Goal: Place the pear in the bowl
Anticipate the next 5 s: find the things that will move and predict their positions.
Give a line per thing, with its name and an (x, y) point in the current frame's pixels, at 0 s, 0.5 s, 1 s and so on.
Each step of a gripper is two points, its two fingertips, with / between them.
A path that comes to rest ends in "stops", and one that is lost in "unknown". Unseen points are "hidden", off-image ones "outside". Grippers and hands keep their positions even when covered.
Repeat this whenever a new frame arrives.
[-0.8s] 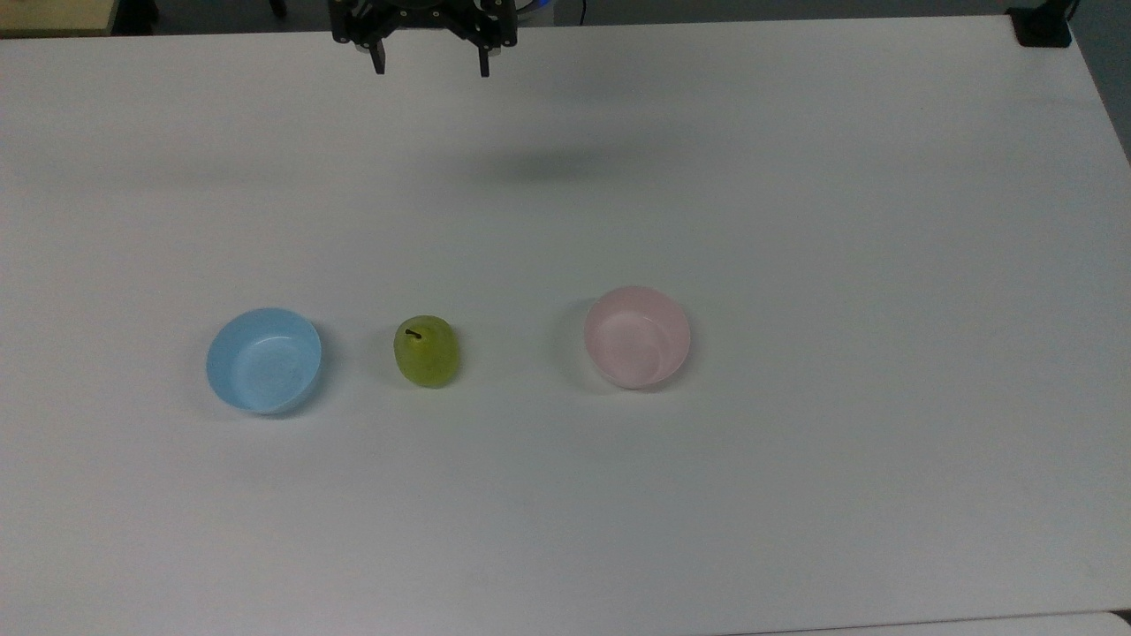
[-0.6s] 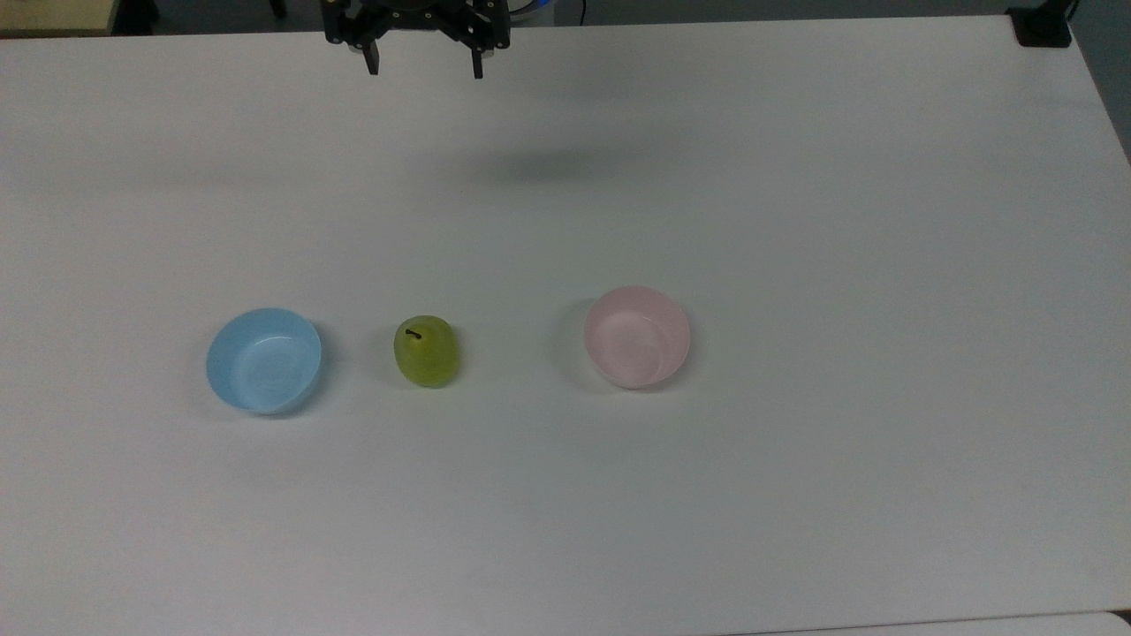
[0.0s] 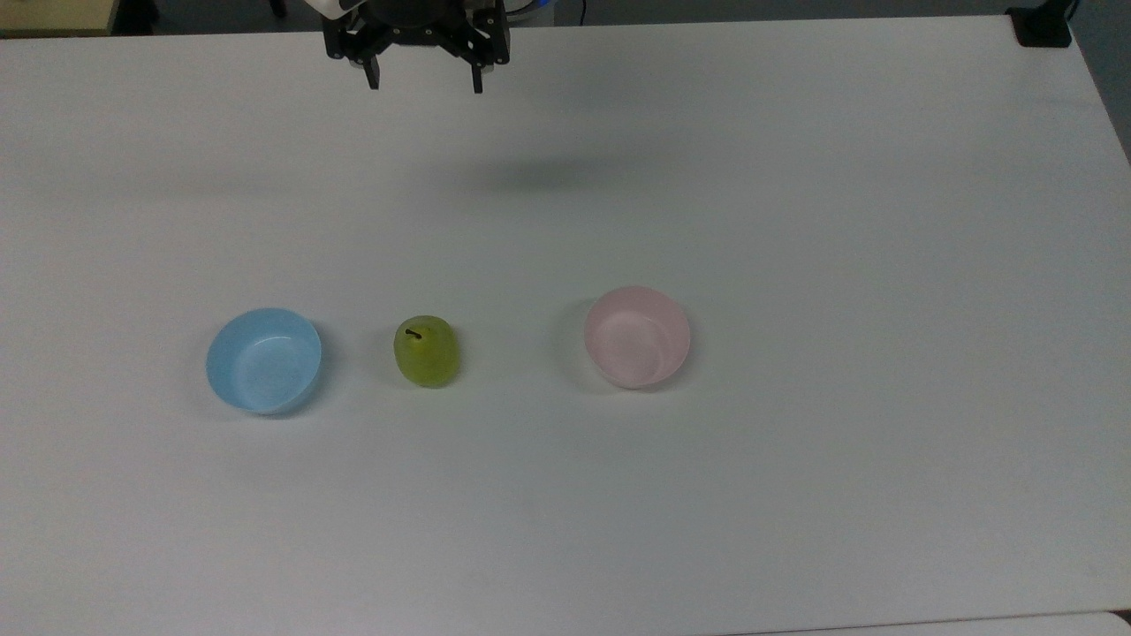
green pear: (428, 352) (428, 352) (428, 352) (430, 353) (431, 356) (427, 349) (457, 336) (623, 324) (664, 330) (643, 338) (630, 335)
gripper: (381, 84)/(474, 88) (363, 161)/(456, 164) (356, 287)/(441, 290) (388, 352)/(468, 353) (404, 370)/(473, 370) (374, 361)/(430, 364) (413, 348)/(473, 350) (642, 324)/(700, 320) (641, 344)/(694, 340) (626, 354)/(684, 350) (610, 332)/(696, 329)

